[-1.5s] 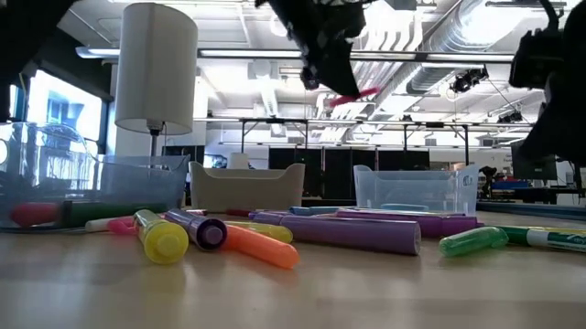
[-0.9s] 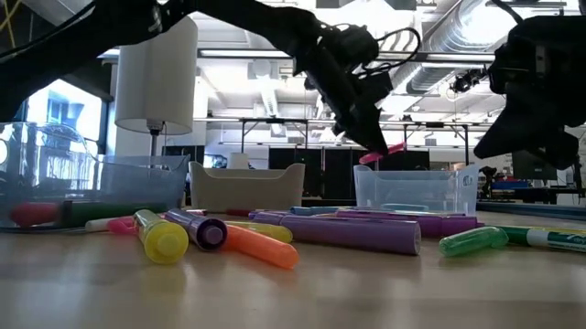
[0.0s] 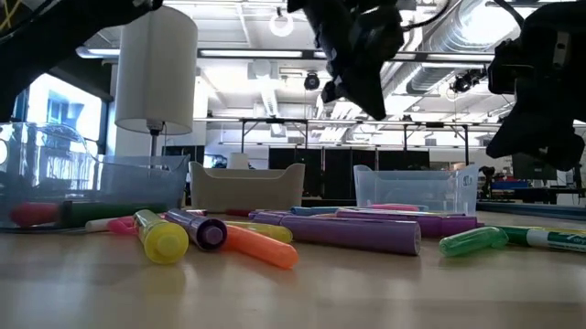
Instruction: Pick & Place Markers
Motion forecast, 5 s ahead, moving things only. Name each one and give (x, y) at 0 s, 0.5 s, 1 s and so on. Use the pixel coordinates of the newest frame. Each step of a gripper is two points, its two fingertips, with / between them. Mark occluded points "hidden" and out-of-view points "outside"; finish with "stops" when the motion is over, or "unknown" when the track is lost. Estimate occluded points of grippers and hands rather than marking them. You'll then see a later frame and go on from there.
clear bluish plastic bin: (87, 181) (87, 181) (87, 181) (87, 181) (79, 182) (72, 184) stops
robot's left gripper: (382, 117)/(383, 117) (380, 146)/(380, 146) (272, 151)/(272, 151) (127, 174)/(127, 174) (44, 186)/(44, 186) outside (56, 139)/(56, 139) (133, 102)/(133, 102) (141, 88)/(141, 88) (144, 47)/(144, 47) (148, 39)/(148, 39)
robot's right gripper: (490, 156)/(490, 156) (507, 158)/(506, 158) (491, 156)/(491, 156) (469, 157)/(469, 157) (449, 146)/(449, 146) (428, 133)/(428, 133) (398, 98)/(398, 98) (328, 88)/(328, 88) (325, 148)/(322, 148) (338, 195)/(331, 192) (350, 223)/(343, 218)

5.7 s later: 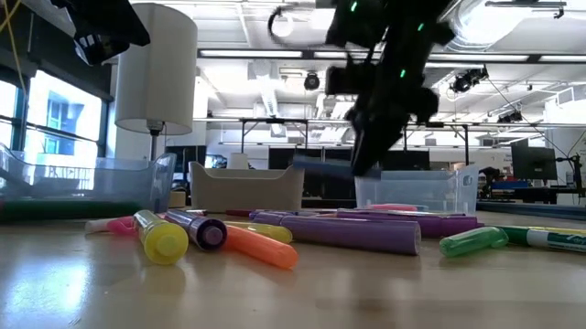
blue marker: (336, 169) (296, 99) (255, 29) hidden hidden hidden hidden hidden hidden hidden (18, 115)
robot's left gripper: (148, 39)/(148, 39) (183, 32)/(183, 32) (175, 22)/(175, 22) outside (122, 1)/(122, 1) (119, 33)/(119, 33) (41, 24)/(41, 24) outside outside outside outside
robot's right gripper: (353, 176)/(352, 175) (339, 54)/(340, 58) (278, 23)/(280, 28) (151, 89)/(156, 94) (124, 140)/(142, 149) (223, 110)/(225, 112) (410, 79)/(410, 80) (507, 98)/(507, 98) (500, 91)/(500, 91) (502, 89)/(501, 89) (507, 86)/(507, 86)

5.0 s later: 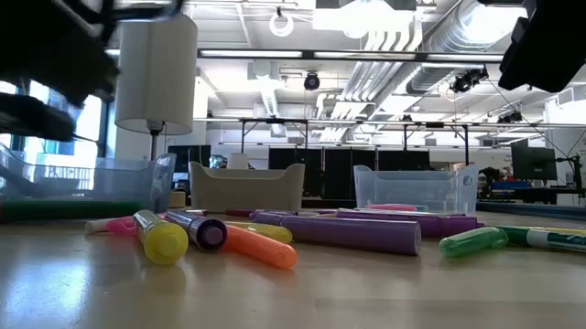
blue marker: (18, 115) (158, 144) (206, 148) (253, 152) hidden hidden hidden hidden hidden hidden hidden
thick yellow highlighter: (159, 236) (300, 224) stops
orange highlighter: (254, 244) (365, 229) (368, 229) stops
dark purple marker: (196, 228) (301, 220) stops
thick light purple highlighter: (350, 233) (414, 229) stops
translucent green highlighter: (473, 241) (482, 242) stops
yellow highlighter with translucent cap: (252, 231) (359, 227) (361, 227) (363, 227) (363, 227) hidden hidden hidden hidden hidden hidden
robot's left gripper: outside (171, 150)/(170, 150) (249, 103)/(250, 102) (256, 152)/(257, 152) (252, 167)/(253, 166) (290, 92)/(293, 87) (266, 92)/(266, 91) (192, 132)/(192, 132) (157, 119)/(157, 119) (140, 119)/(140, 119) (141, 118)/(141, 118)
robot's right gripper: (507, 86)/(507, 86) (554, 68)/(554, 68) (509, 78)/(509, 78) (429, 106)/(429, 106) (415, 113)/(416, 113) (436, 123)/(436, 123) (467, 122)/(467, 122) (543, 136)/(543, 136) (544, 176)/(544, 176) (529, 198)/(529, 198) (519, 199)/(532, 197)

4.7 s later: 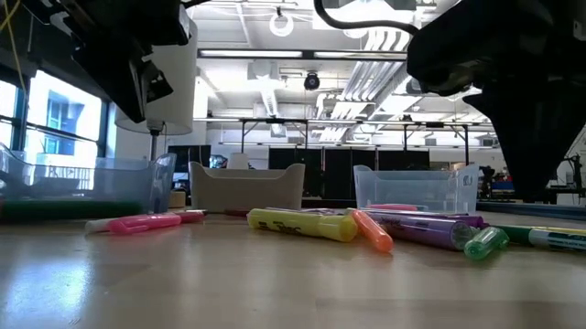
slim yellow highlighter: (563, 232) (563, 232) (563, 232) (561, 175) (502, 160) (429, 159) (401, 179) (403, 207) stops
robot's left gripper: (140, 119)/(140, 119) (139, 117)/(139, 117) (135, 115)/(135, 115) (158, 114)/(158, 114) (214, 94)/(214, 94) (241, 91)/(241, 91) (241, 89)/(241, 89) (240, 92)/(240, 92) (241, 97)/(243, 90) (242, 109)/(236, 103) (264, 146)/(247, 145)
robot's right gripper: (529, 198)/(530, 198) (526, 211)/(541, 208) (559, 263)/(570, 260) (572, 195)/(576, 195) (457, 101)/(460, 102) (397, 136)/(398, 136) (404, 192)/(405, 192) (405, 174)/(410, 174) (410, 131)/(416, 132) (436, 98)/(443, 102) (506, 64)/(509, 71)

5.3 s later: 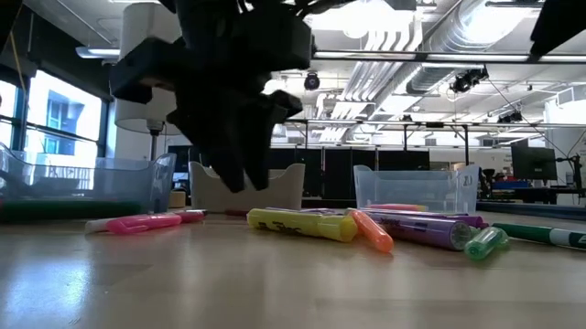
thick yellow highlighter: (303, 224) (295, 224) (290, 225) (287, 225) (246, 140) (194, 101) (111, 146) (92, 194) (92, 203) stops
orange highlighter: (372, 230) (375, 230) (375, 230) (388, 229) stops
robot's left gripper: (264, 190)/(244, 193) (278, 215)/(260, 222) (275, 236)/(257, 242) (243, 263)/(236, 266) (225, 174)/(219, 171) (201, 93)/(199, 89) (93, 155)/(93, 153) (77, 175)/(81, 171) (130, 123)/(132, 117) (163, 122)/(163, 121) (172, 132)/(172, 132)
robot's right gripper: (535, 47)/(536, 56) (551, 40)/(549, 51) (545, 39)/(544, 50) (539, 38)/(537, 48) (534, 37)/(533, 47) (499, 45)/(502, 54) (446, 53)/(453, 62) (426, 60)/(435, 68) (423, 62)/(432, 70) (432, 74)/(434, 76) (479, 115)/(479, 115)

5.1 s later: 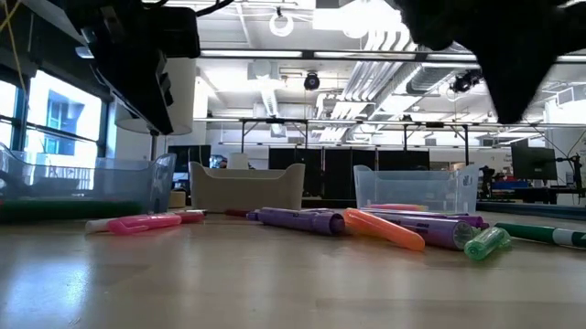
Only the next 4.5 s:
green Expo marker: (555, 236) (556, 236) (546, 222) (492, 154) (431, 103) (344, 127) (274, 145) hidden hidden hidden
robot's left gripper: (170, 131)/(170, 131) (161, 130)/(161, 130) (161, 130)/(161, 130) (156, 128)/(156, 128) (191, 116)/(191, 116) (220, 118)/(220, 118) (217, 117)/(217, 116) (205, 112)/(205, 112) (195, 115)/(195, 114) (219, 106)/(223, 90)
robot's right gripper: (511, 128)/(512, 128) (556, 219)/(573, 216) outside (544, 206)/(548, 206) (392, 86)/(393, 88) (288, 74)/(289, 75) (268, 158)/(269, 158) (266, 169)/(270, 170) (299, 107)/(302, 110) (393, 64)/(393, 65)

